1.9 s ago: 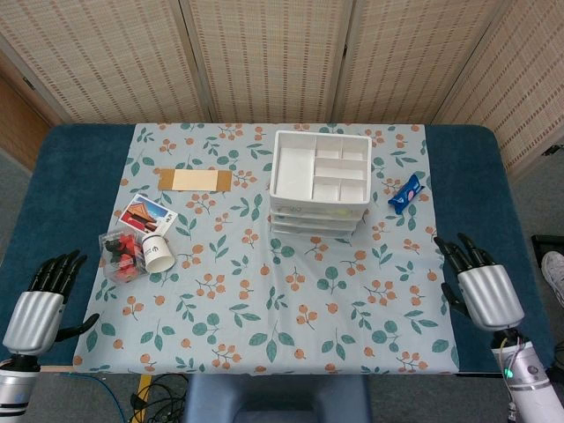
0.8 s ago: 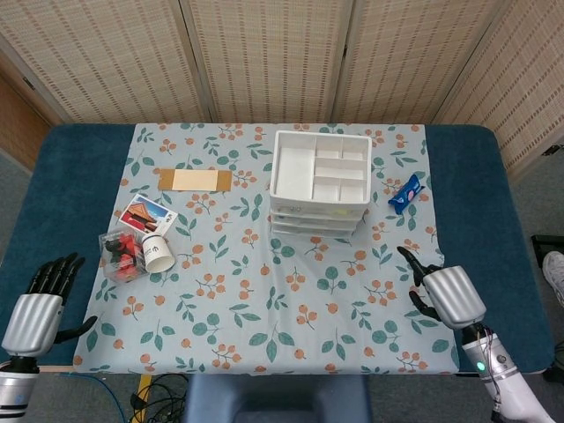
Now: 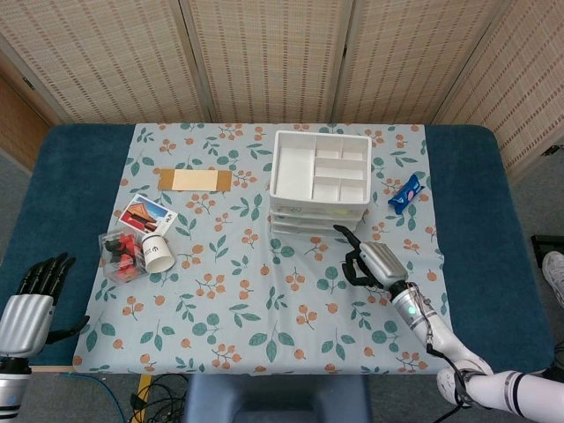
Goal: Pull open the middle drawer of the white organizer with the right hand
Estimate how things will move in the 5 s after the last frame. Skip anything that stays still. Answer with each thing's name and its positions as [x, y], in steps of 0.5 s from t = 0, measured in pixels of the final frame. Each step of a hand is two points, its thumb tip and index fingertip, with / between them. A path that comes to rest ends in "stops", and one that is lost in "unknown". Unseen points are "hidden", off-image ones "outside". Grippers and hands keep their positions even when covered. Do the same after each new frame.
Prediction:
clear plastic drawer: [317, 193] [317, 193] [317, 193] [317, 193] [316, 198] [316, 206] [316, 208] [316, 208] [316, 208] [316, 210] [316, 220]
small black round cap: hidden hidden hidden hidden [314, 209] [314, 215] [315, 217] [315, 217] [315, 217] [314, 219] [314, 232]
right robot hand: [344, 264]/[334, 226] [322, 253]/[312, 217] [316, 249]/[306, 214] [312, 249]/[302, 213] [313, 250]/[299, 219] [316, 259]/[299, 231] [323, 274]/[303, 241] [335, 262]/[314, 226] [340, 255]/[320, 220] [341, 259]/[322, 227] [342, 269]/[322, 243]

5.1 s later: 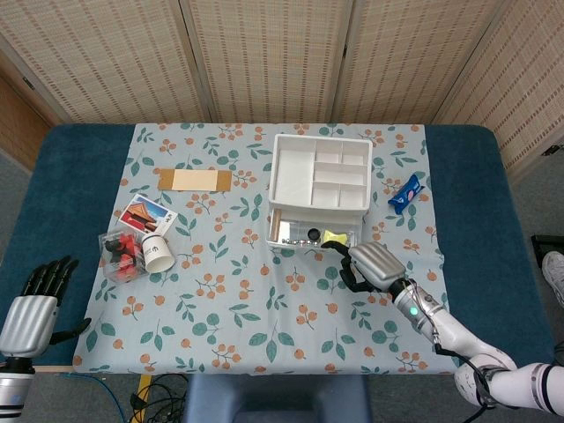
clear plastic drawer: [316, 222] [315, 234] stops
small black round cap: [314, 234] [314, 248] [313, 249] [313, 249] [313, 249] hidden hidden hidden hidden hidden hidden
left robot hand: [90, 319]/[78, 261] [91, 319]/[78, 262] [89, 319]/[77, 261] [86, 320]/[72, 261] [82, 321]/[67, 262] [81, 321]/[66, 262] [80, 322]/[65, 263] [79, 322]/[64, 263] [79, 322]/[64, 263] [80, 320]/[65, 262] [84, 319]/[70, 260]
right robot hand: [342, 271]/[322, 246] [342, 283]/[321, 259] [346, 284]/[322, 249] [335, 263]/[304, 232] [309, 250]/[288, 225] [307, 251]/[288, 230] [307, 251]/[290, 234] [307, 252]/[296, 240] [308, 252]/[298, 243] [305, 251]/[293, 236] [326, 261]/[315, 243]

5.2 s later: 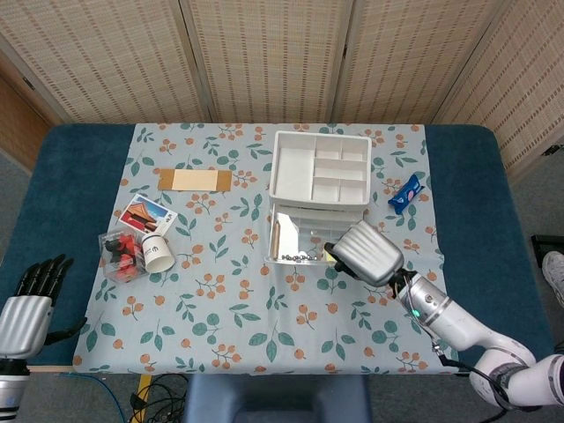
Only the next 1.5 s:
right robot hand: [337, 267]/[326, 247] [368, 289]/[360, 271] [367, 292]/[353, 274] [391, 285]/[377, 266]

